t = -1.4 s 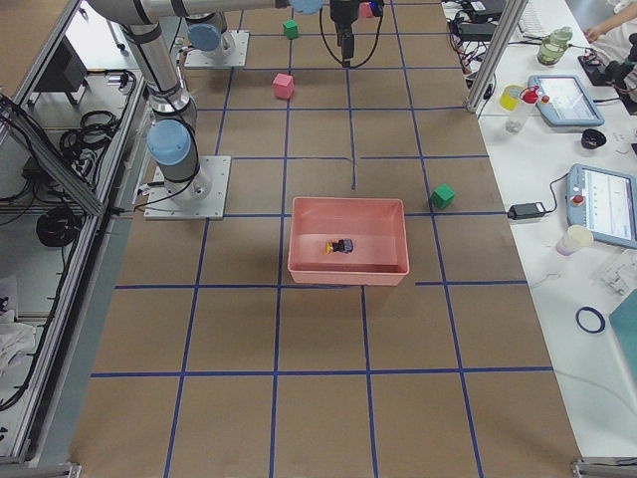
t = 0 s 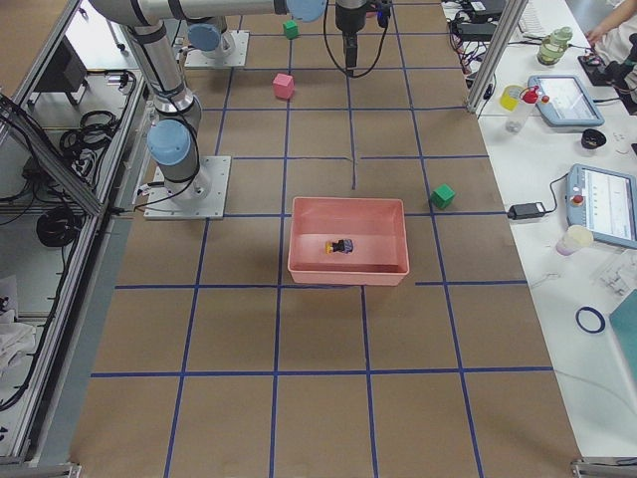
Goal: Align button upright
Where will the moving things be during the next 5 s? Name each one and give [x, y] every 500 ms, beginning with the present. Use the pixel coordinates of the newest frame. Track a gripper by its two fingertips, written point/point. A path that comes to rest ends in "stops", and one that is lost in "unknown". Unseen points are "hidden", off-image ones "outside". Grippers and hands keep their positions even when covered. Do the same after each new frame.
robot's right gripper: [348, 55]/[350, 76] [353, 97]/[350, 121] [353, 164]/[348, 190] [352, 214]/[347, 239] [349, 225]/[346, 250] [347, 225]/[344, 250] [350, 230]/[350, 255] [354, 227]/[359, 252] [354, 225]/[362, 250] [350, 225]/[358, 250] [348, 226]/[356, 251]

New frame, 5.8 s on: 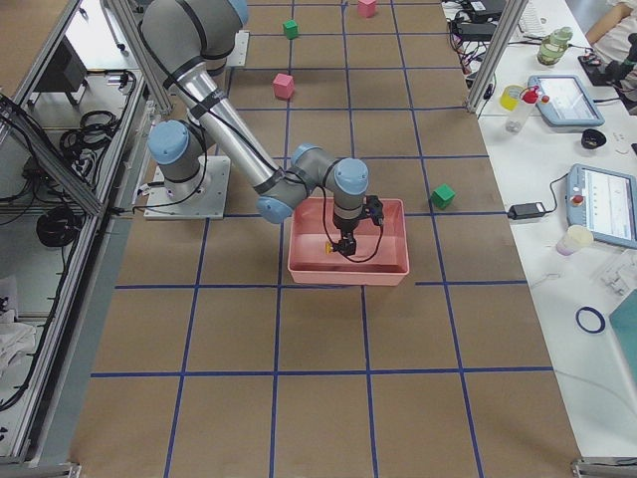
yellow-capped black push button: [339, 246] [339, 246] [339, 246] [339, 246] [339, 246] [339, 246] [340, 245] [344, 242] [348, 239] [354, 231] [363, 200]
robot's right gripper: [341, 230]/[347, 255] [338, 230]/[344, 255] [336, 233]/[342, 257] [340, 231]/[346, 255] [343, 227]/[348, 252] [343, 227]/[347, 252] [342, 228]/[347, 252] [344, 237]/[346, 247] [345, 236]/[347, 247] [359, 226]/[361, 237] [369, 196]/[371, 207]

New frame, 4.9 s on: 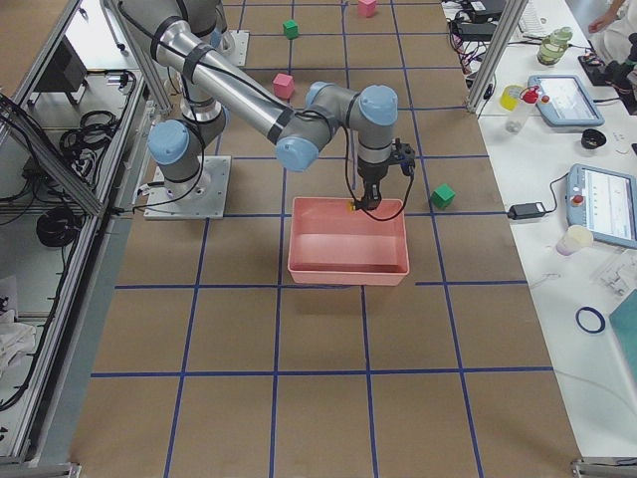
yellow-capped black push button: [363, 205] [365, 158] [359, 125] [349, 100] [343, 99] [343, 99] [345, 99] [344, 101] stops
robot's left gripper: outside outside outside outside outside outside outside/[338, 0] outside/[337, 3] outside/[338, 1] outside/[337, 3] outside/[335, 7]
robot's right gripper: [369, 200]/[371, 210] [374, 157]/[375, 166] [365, 113]/[365, 120] [354, 96]/[354, 103] [346, 93]/[346, 100] [349, 96]/[350, 103] [353, 95]/[353, 103] [350, 97]/[350, 104] [347, 98]/[346, 106] [346, 92]/[346, 105] [351, 76]/[352, 92]

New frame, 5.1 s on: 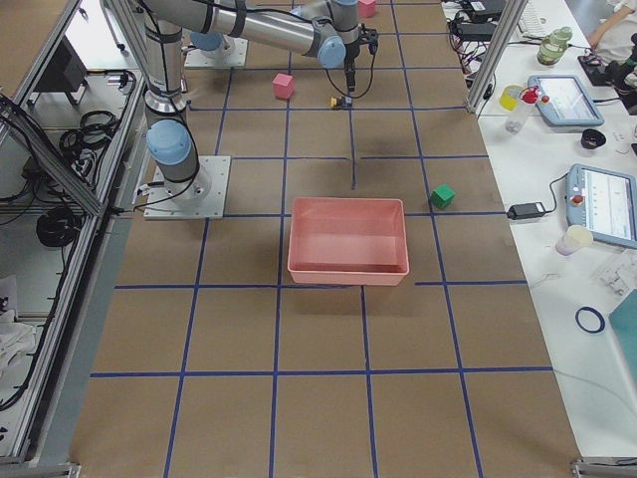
yellow-capped black push button: [340, 103] [340, 103] [340, 103] [340, 103] [340, 103] [340, 103] [340, 103] [340, 103] [342, 102] [346, 98] [351, 92]
robot's left gripper: outside/[335, 8] [339, 4]/[340, 15] [342, 33]/[342, 45] [338, 60]/[338, 72] [336, 78]/[336, 91] [337, 86]/[336, 99] [339, 91]/[339, 103] [342, 93]/[341, 105] [342, 97]/[342, 105] [346, 97]/[346, 103] [353, 91]/[356, 95]
robot's right gripper: [351, 74]/[352, 92] [341, 64]/[340, 82] [344, 48]/[342, 66] [346, 46]/[349, 65] stops

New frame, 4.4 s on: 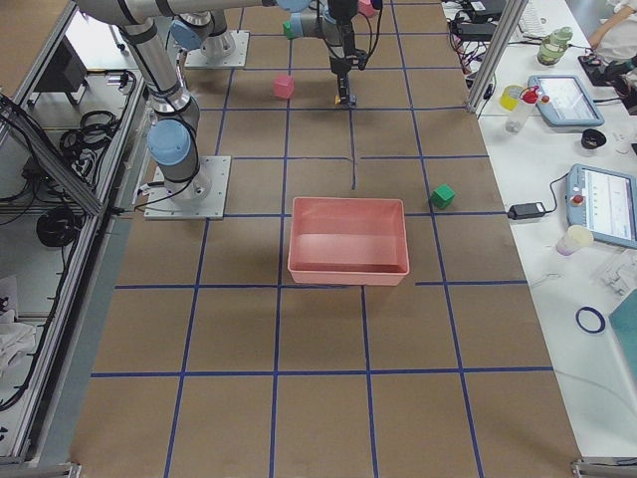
yellow-capped black push button: [345, 100] [350, 93] [355, 87] [360, 81] [353, 83] [345, 85] [340, 88] [337, 92] stops
robot's left gripper: [346, 98]/[346, 103] [352, 92]/[354, 97] [357, 87]/[364, 89] [358, 84]/[368, 83] [349, 86]/[359, 85] [342, 84]/[352, 84] [334, 90]/[344, 91] [331, 95]/[341, 95] [330, 97]/[340, 98] [328, 95]/[346, 96] [336, 85]/[356, 86]

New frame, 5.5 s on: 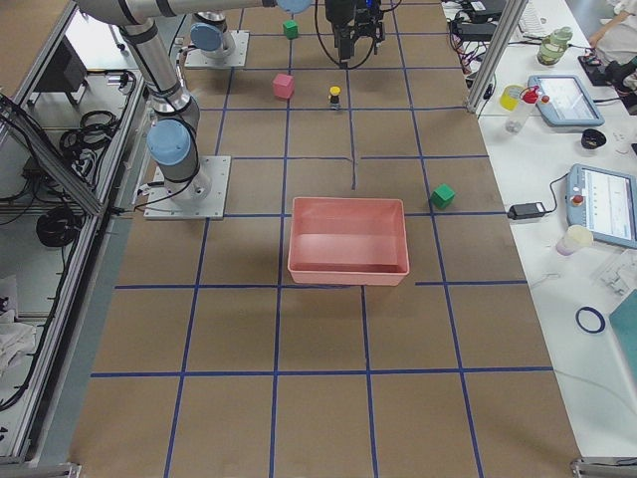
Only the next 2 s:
robot's left gripper: [354, 59]/[375, 58] [359, 23]/[377, 25] outside outside outside
robot's right gripper: [339, 49]/[344, 68] [339, 49]/[344, 68] [340, 49]/[345, 68] [346, 48]/[351, 68] [351, 48]/[357, 67]

